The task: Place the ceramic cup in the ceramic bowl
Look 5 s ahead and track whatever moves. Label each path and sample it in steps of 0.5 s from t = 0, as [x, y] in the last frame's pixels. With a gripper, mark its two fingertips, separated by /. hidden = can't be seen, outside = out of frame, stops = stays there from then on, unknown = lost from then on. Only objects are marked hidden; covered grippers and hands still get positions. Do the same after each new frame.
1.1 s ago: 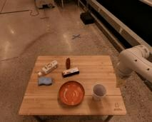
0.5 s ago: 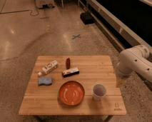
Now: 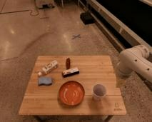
robot's right gripper: [116, 86]/[112, 72] [116, 86]/[112, 72] [110, 89]/[106, 75] [105, 91]/[100, 77] [103, 92]/[99, 78] [100, 87]/[98, 81] [93, 82]/[92, 81] [87, 81]/[87, 80] [91, 86]/[87, 77] [102, 87]/[94, 72] [103, 90]/[96, 75]

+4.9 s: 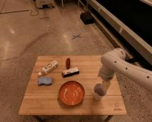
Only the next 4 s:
pale lavender cup: [100, 92] [100, 92] [101, 92] [101, 92] [94, 88] [87, 86] [81, 87] [76, 91] [74, 93]
robot's right gripper: [103, 90]/[96, 74] [101, 92]/[95, 77] [99, 93]/[93, 78] [96, 89]/[93, 81] [92, 84]/[90, 80] [82, 80]/[80, 77] [75, 84]/[73, 80] [71, 88]/[66, 82] [72, 91]/[64, 81]

